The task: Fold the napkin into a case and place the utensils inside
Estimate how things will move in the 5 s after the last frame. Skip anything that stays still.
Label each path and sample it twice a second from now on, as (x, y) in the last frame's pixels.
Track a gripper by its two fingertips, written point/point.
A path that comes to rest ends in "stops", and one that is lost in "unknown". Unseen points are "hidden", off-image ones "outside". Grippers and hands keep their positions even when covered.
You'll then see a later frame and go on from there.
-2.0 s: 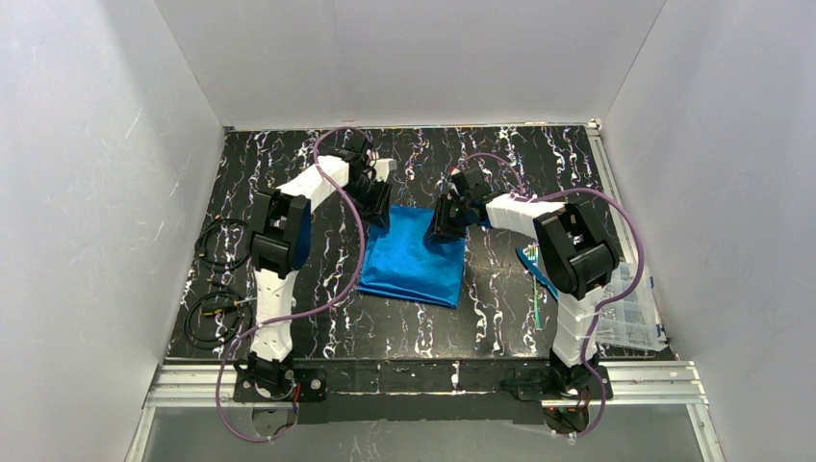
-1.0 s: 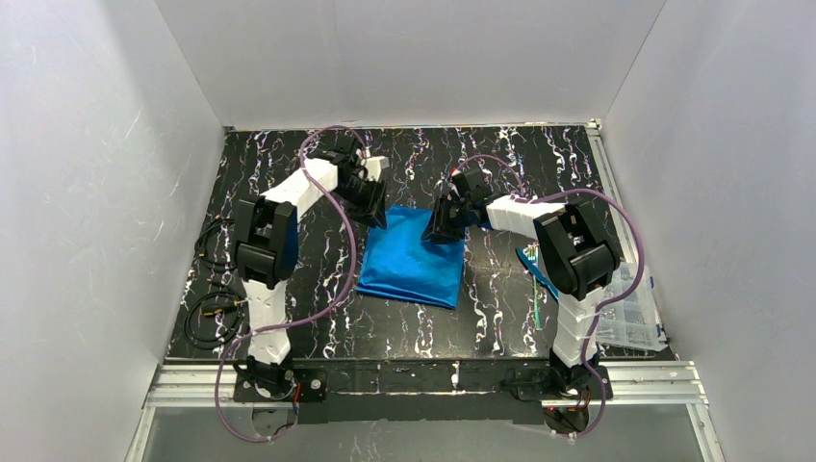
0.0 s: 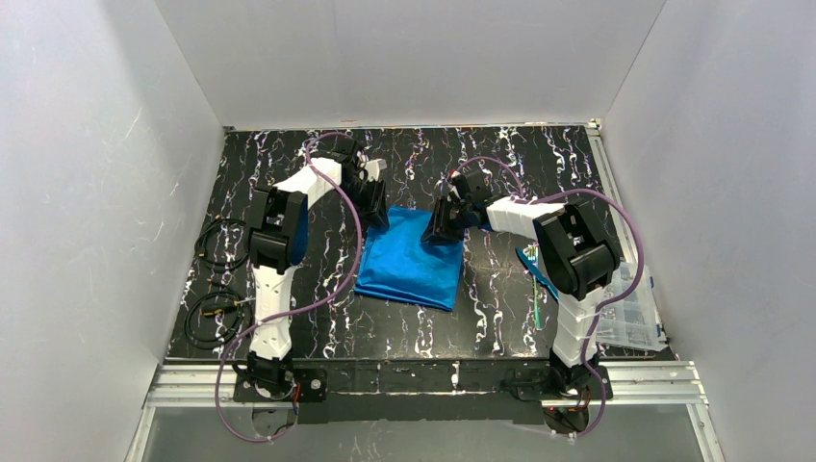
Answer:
left gripper: (379, 227)/(388, 230) (380, 228)/(389, 230) (382, 225)/(392, 227) (384, 223)/(394, 225) (386, 223)/(395, 225) (388, 223)/(396, 225) (394, 229)/(401, 229) (400, 235)/(406, 235) (403, 243)/(409, 243) (406, 252)/(412, 252) (407, 252)/(412, 252)

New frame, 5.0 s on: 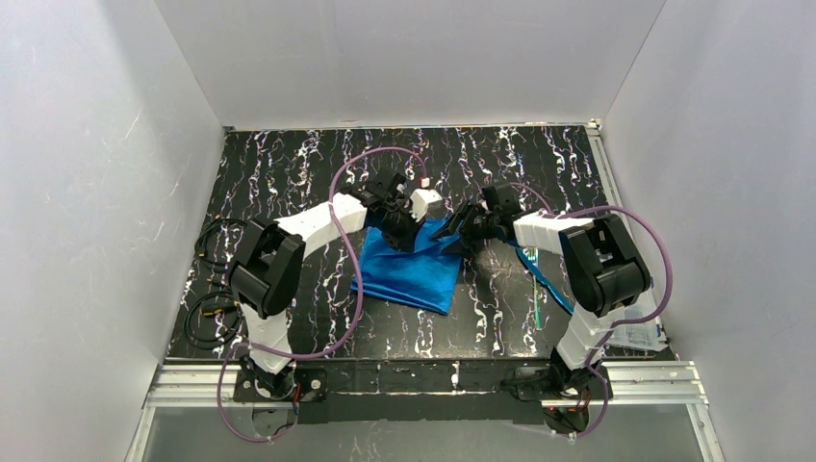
left gripper: (407, 251)/(412, 251) (410, 255)/(416, 255) (409, 258)/(414, 258) (408, 258)/(413, 258) (399, 262)/(404, 263) (388, 267)/(393, 269) (377, 272)/(382, 274) (364, 283)/(370, 285) (356, 283)/(363, 286) stops
right gripper: (431, 236)/(444, 250) (432, 234)/(445, 250) (433, 236)/(444, 250) (431, 242)/(442, 251) (434, 254)/(444, 261) (439, 267)/(448, 273) (442, 281)/(451, 285) (442, 295)/(450, 299) (442, 296)/(450, 300) (440, 297)/(452, 301) (443, 279)/(459, 285)

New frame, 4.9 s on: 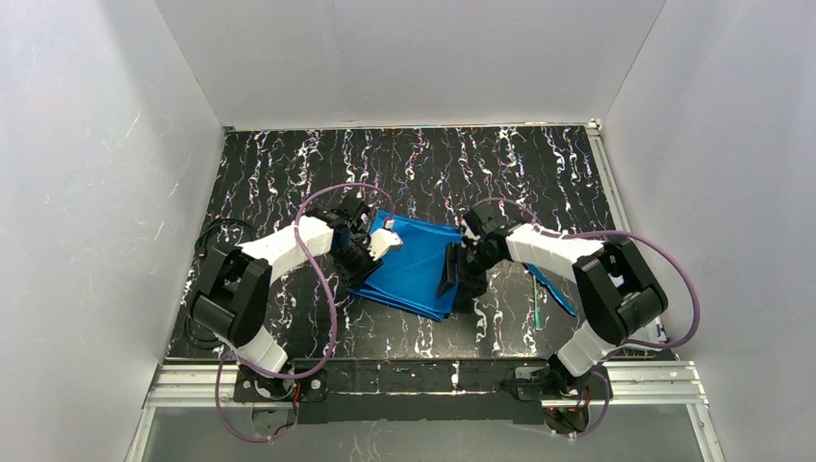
left gripper: (352, 286)/(358, 288) (352, 285)/(359, 287) (353, 271)/(361, 274) (356, 262)/(364, 265) (356, 264)/(363, 267) (354, 264)/(361, 267) (352, 264)/(360, 267) (352, 264)/(359, 266) stops
right gripper: (437, 297)/(454, 302) (442, 248)/(457, 253) (414, 218)/(429, 221) (400, 213)/(414, 215) (402, 225)/(418, 226) (401, 230)/(416, 229) (396, 234)/(412, 232) (391, 236)/(408, 234) (387, 237)/(403, 234) (383, 234)/(399, 232) (381, 229)/(395, 227)

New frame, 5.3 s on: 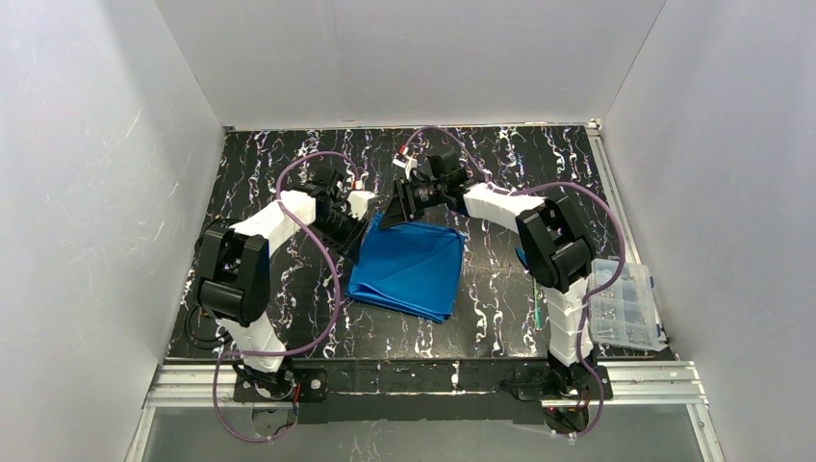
left gripper: (348, 259)/(356, 262) (348, 257)/(356, 260) (347, 252)/(355, 255) (344, 249)/(353, 252) (342, 250)/(351, 253) (343, 251)/(352, 254) (355, 273)/(363, 277) (348, 282)/(355, 286) stops
right gripper: (379, 228)/(393, 226) (390, 226)/(404, 224) (390, 220)/(404, 219) (375, 224)/(389, 221) (371, 226)/(385, 223) (381, 219)/(395, 217) (430, 232)/(444, 233) (450, 235)/(463, 237) (456, 241)/(468, 245) stops

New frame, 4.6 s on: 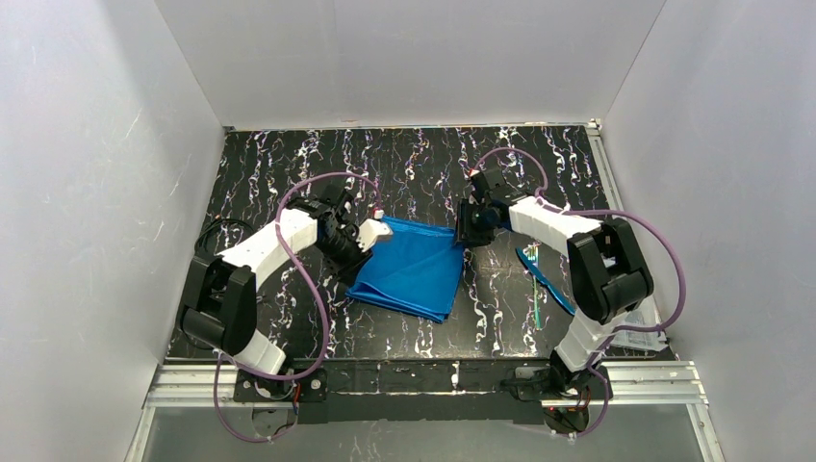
right gripper: (455, 243)/(465, 246) (455, 244)/(464, 247) (455, 245)/(464, 248) (454, 245)/(463, 248) (453, 242)/(466, 246) (450, 242)/(464, 247) (442, 247)/(455, 250) (435, 252)/(446, 254) (433, 255)/(443, 256) (433, 256)/(444, 258) (431, 268)/(441, 269)

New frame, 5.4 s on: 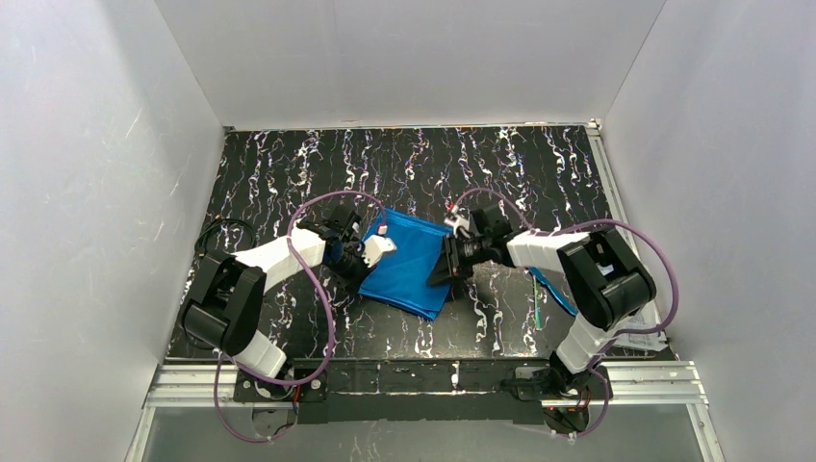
right gripper: (427, 283)/(437, 285) (426, 305)/(435, 304) (428, 300)/(437, 299) (429, 299)/(438, 298) (431, 297)/(440, 296) (421, 290)/(430, 288) (386, 272)/(395, 270) (382, 286)/(390, 285) (384, 286)/(393, 285) (383, 288)/(392, 287) (376, 276)/(385, 276)

